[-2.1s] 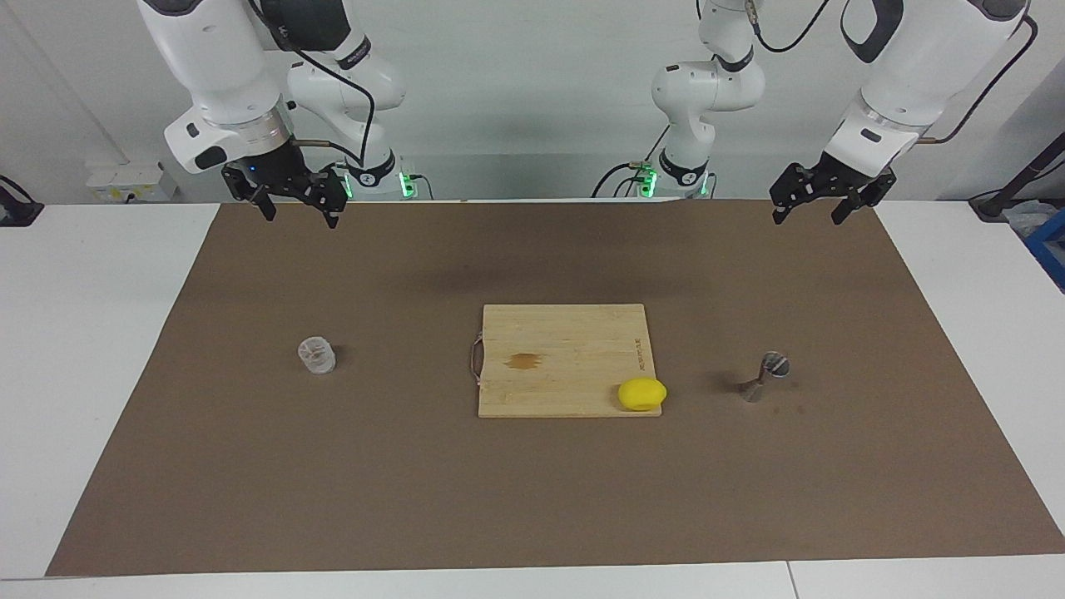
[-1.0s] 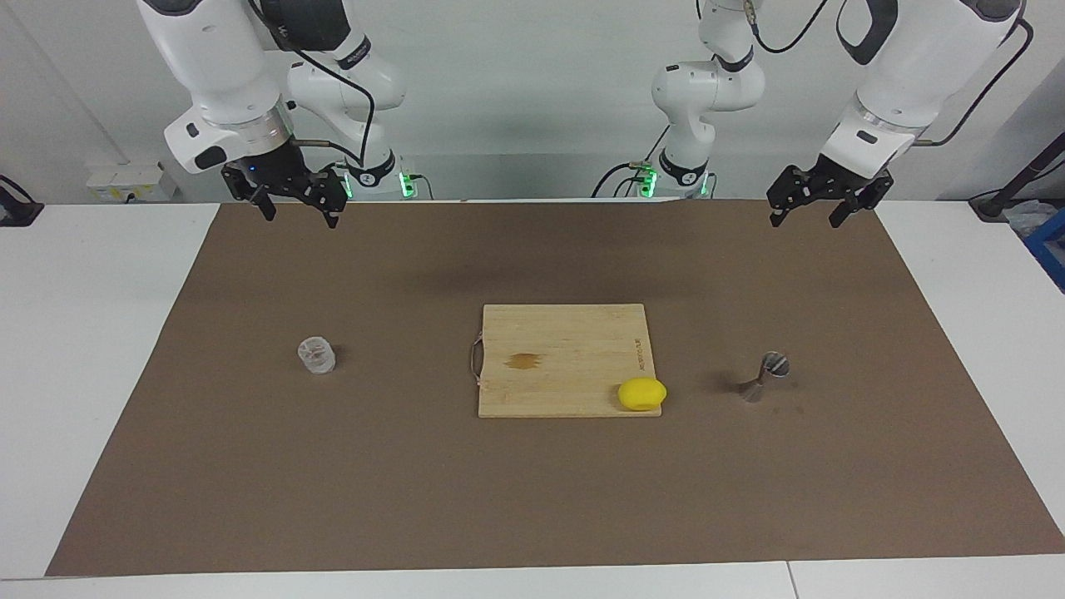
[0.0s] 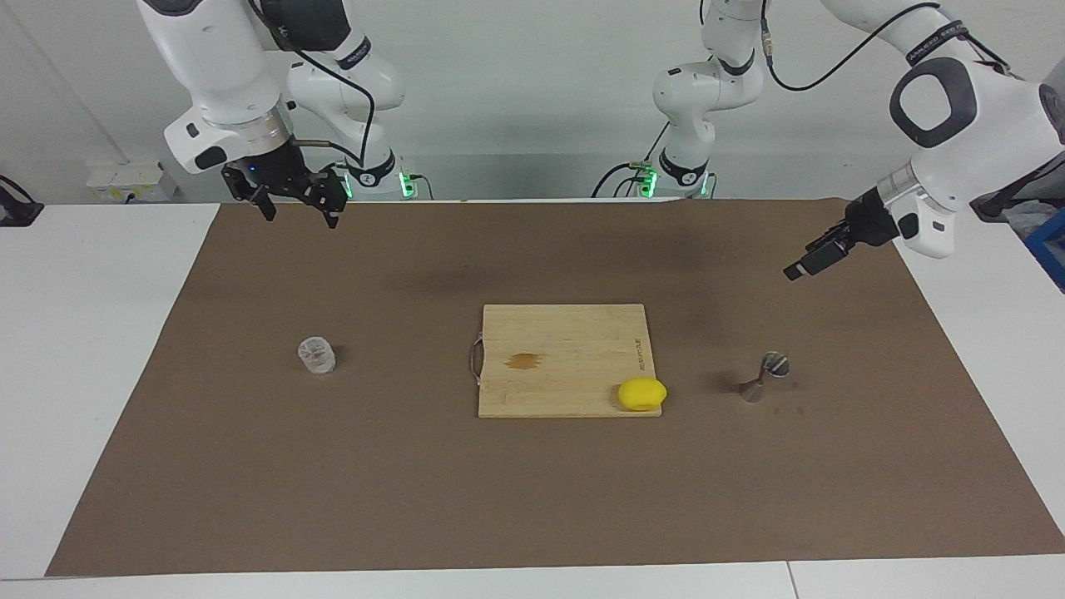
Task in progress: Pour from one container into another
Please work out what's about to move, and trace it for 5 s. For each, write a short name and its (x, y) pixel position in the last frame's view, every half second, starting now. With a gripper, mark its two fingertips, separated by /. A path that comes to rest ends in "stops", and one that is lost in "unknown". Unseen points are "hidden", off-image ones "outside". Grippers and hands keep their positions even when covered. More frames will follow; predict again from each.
metal jigger: (766, 376) (766, 376) (766, 376) (766, 376) (766, 376) (766, 376) (766, 376) (766, 377) (765, 380) (729, 375) (615, 355)
robot's left gripper: (792, 276)/(810, 253) (825, 324)/(795, 286) (833, 346)/(792, 309) (816, 366)/(776, 330) (807, 379)/(765, 344) (806, 384)/(763, 350) (801, 386)/(761, 354) (796, 385)/(762, 358) (792, 384)/(768, 365) (733, 374)/(712, 352) (618, 358)/(602, 334)

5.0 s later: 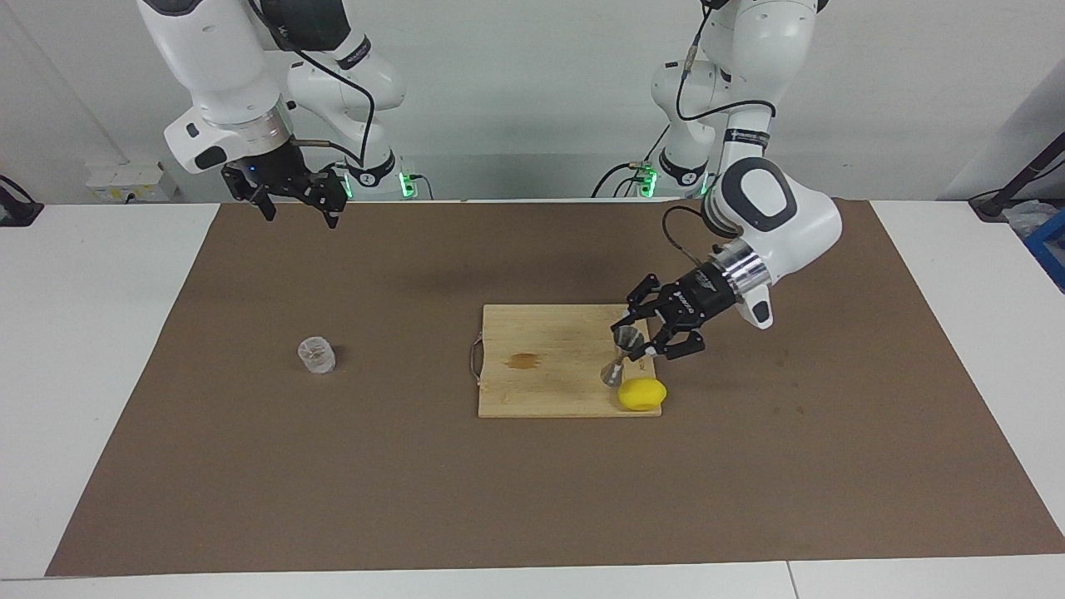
metal jigger: (621, 356) (542, 347) (521, 352) (518, 360) stops
robot's left gripper: (624, 358)/(608, 334) (540, 348)/(526, 327) (525, 358)/(512, 336) (522, 368)/(510, 346) (516, 371)/(504, 348) (519, 374)/(504, 346) (512, 360)/(491, 319) (551, 354)/(538, 319) (688, 378)/(680, 350) (779, 356)/(782, 330) (768, 321)/(808, 308)
robot's right gripper: (274, 216)/(331, 223) (274, 216)/(331, 223) (274, 216)/(331, 223) (274, 216)/(331, 223) (268, 219)/(324, 226) (266, 232)/(317, 248) (268, 267)/(298, 299) (283, 316)/(289, 358) (292, 332)/(284, 376) (289, 344)/(281, 387) (306, 346)/(298, 387)

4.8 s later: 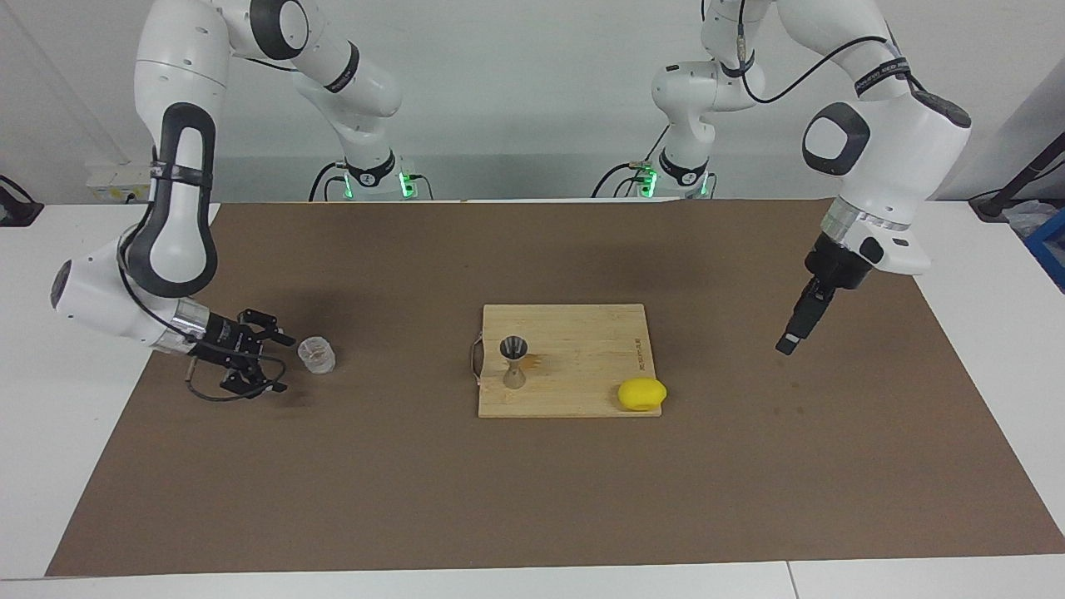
small clear glass: (316, 354) (320, 354) (321, 355) (321, 356) (321, 356) (321, 356) (328, 352) (376, 344) (421, 339) (468, 336) (481, 343)
robot's left gripper: (781, 335)/(810, 317) (746, 285)/(796, 282) (766, 230)/(819, 228) (775, 209)/(830, 209) (775, 212)/(830, 211) (778, 212)/(832, 211) (780, 212)/(835, 211) stops
robot's right gripper: (300, 347)/(292, 389) (311, 347)/(304, 388) (322, 344)/(316, 385) (330, 342)/(323, 382) (333, 342)/(327, 378) (337, 352)/(333, 373) (356, 344)/(351, 366) (397, 340)/(392, 363) (449, 336)/(447, 360) (475, 337)/(478, 359) (489, 335)/(497, 357)

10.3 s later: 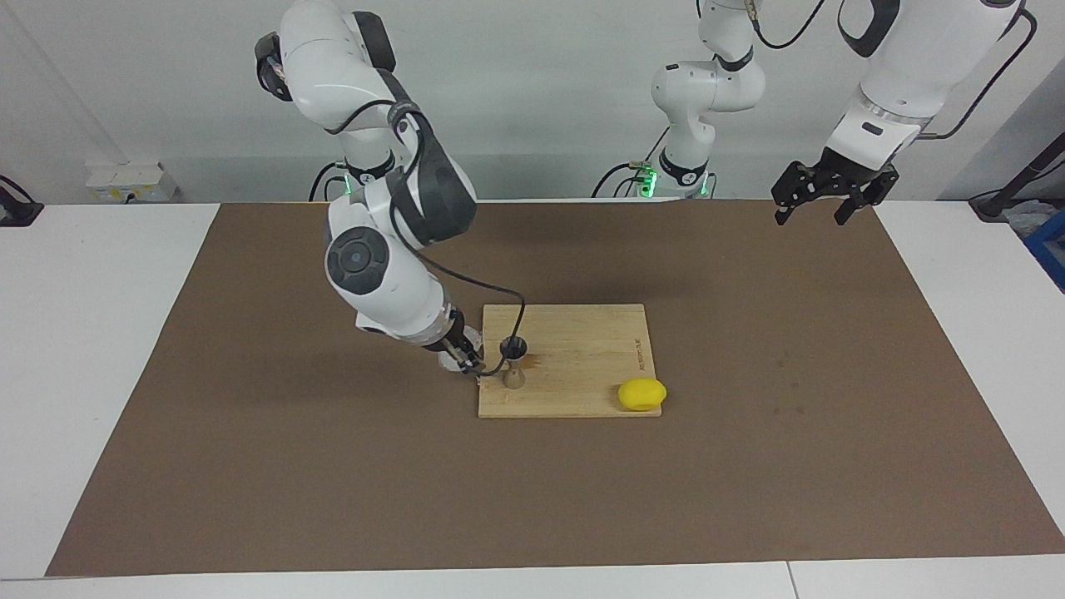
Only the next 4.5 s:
small clear glass: (459, 353) (396, 359) (353, 358) (335, 353) stops
robot's right gripper: (450, 348)/(463, 368) (401, 355)/(408, 375) (347, 352)/(347, 372) (344, 347)/(344, 367) (350, 330)/(353, 362) (332, 310)/(351, 338) (280, 302)/(322, 316) (263, 259)/(316, 270) (253, 231)/(312, 237) (254, 223)/(314, 227)

